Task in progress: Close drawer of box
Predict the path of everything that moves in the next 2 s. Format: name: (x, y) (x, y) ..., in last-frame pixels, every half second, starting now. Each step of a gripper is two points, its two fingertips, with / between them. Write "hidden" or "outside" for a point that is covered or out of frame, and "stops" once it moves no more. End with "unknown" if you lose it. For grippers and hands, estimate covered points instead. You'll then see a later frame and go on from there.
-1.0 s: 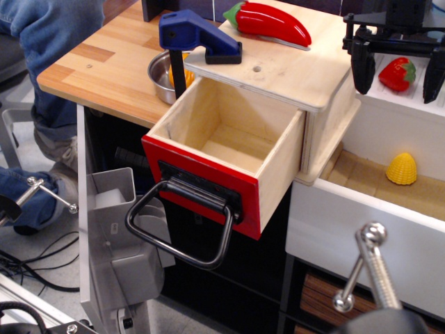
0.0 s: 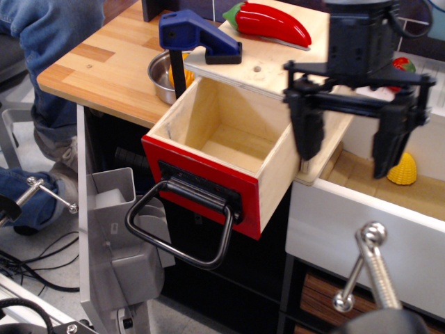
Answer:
wooden drawer with red front: (221, 160) (221, 160) (221, 160) (224, 155) (238, 131)
black robot gripper: (308, 159)/(380, 178) (221, 178)/(279, 206) (131, 179)/(172, 212) (148, 183)/(188, 213) (170, 145)/(214, 170)

